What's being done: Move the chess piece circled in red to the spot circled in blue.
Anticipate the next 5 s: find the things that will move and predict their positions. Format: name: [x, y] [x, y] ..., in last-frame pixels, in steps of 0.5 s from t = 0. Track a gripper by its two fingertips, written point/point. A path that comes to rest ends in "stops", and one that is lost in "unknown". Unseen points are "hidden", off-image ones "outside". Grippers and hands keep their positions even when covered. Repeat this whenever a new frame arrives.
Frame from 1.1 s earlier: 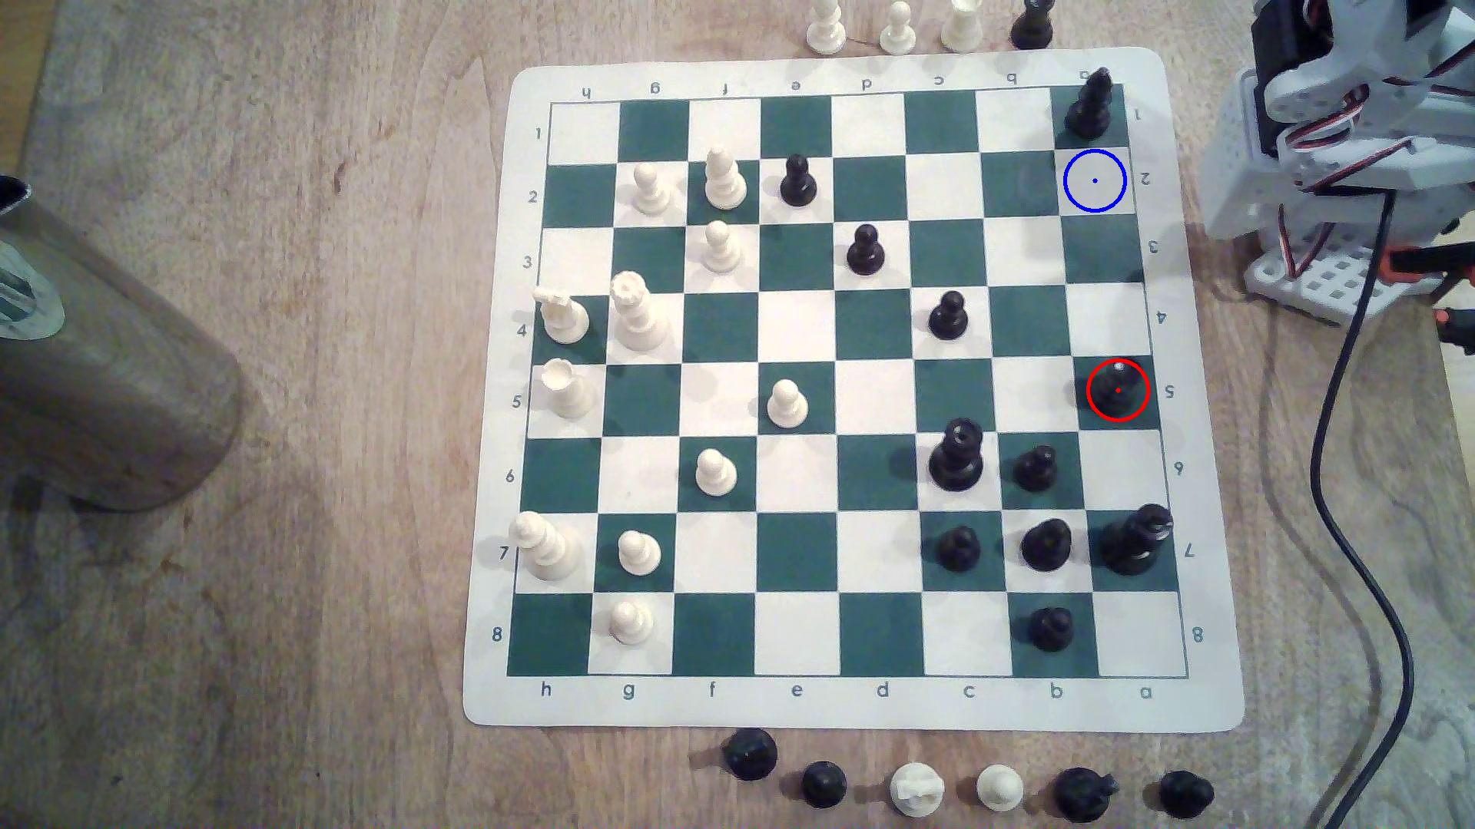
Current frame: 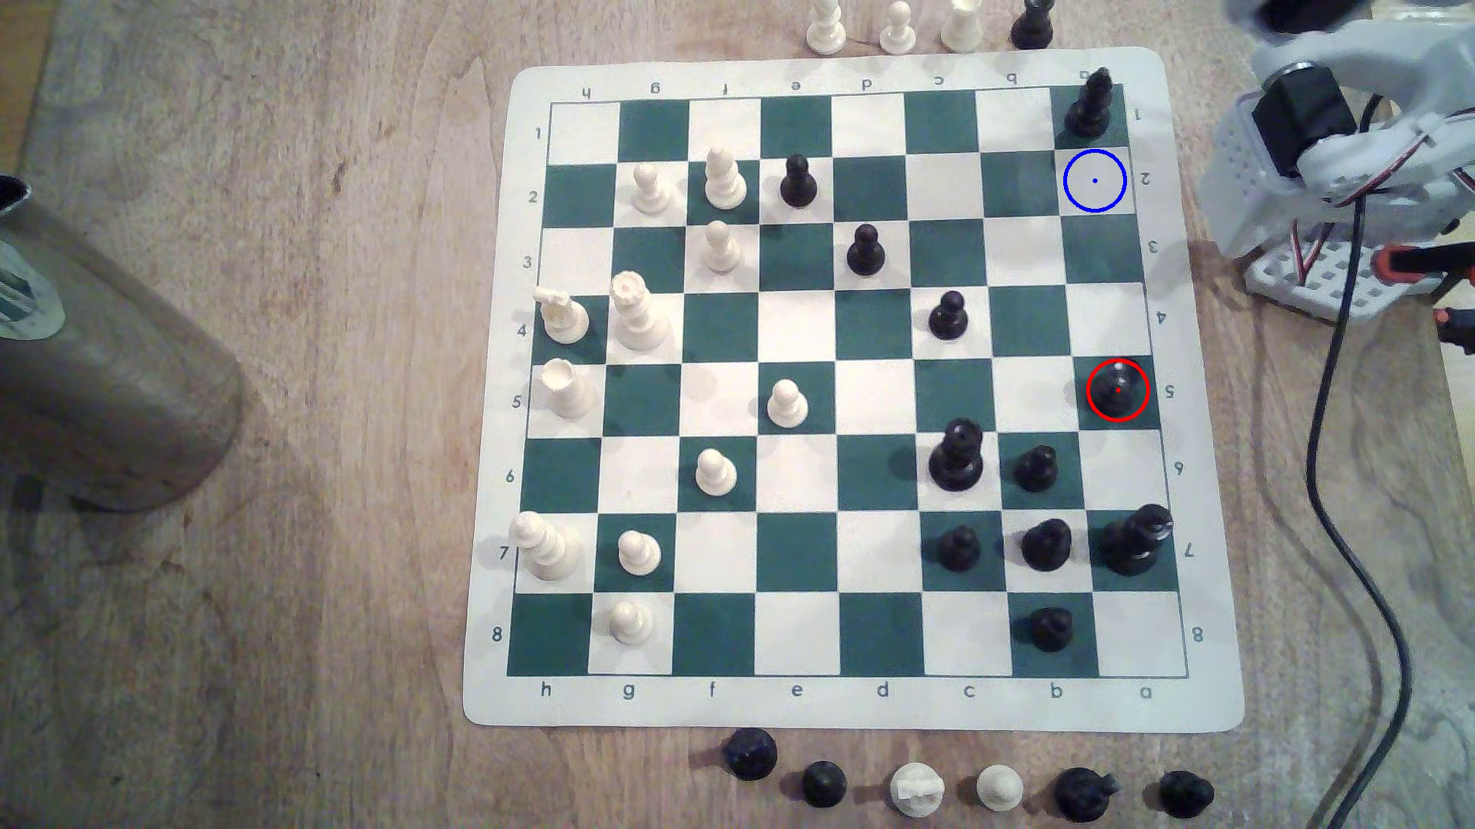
black chess pawn: [1118, 387] [1118, 387] [1118, 387] [1118, 387] [1118, 387] [1118, 387] [1118, 371] [1120, 292] [1090, 180] stops
gripper: outside [1085, 292]/[1062, 268] [1130, 347]/[1094, 318] [1131, 380]/[1100, 356] [1126, 390]/[1101, 370] [1130, 391]/[1112, 377] [1138, 391]/[1121, 378] [1134, 301]/[1121, 285] [1104, 199]/[1099, 181] [1106, 181]/[1103, 164] [1106, 178]/[1104, 162]

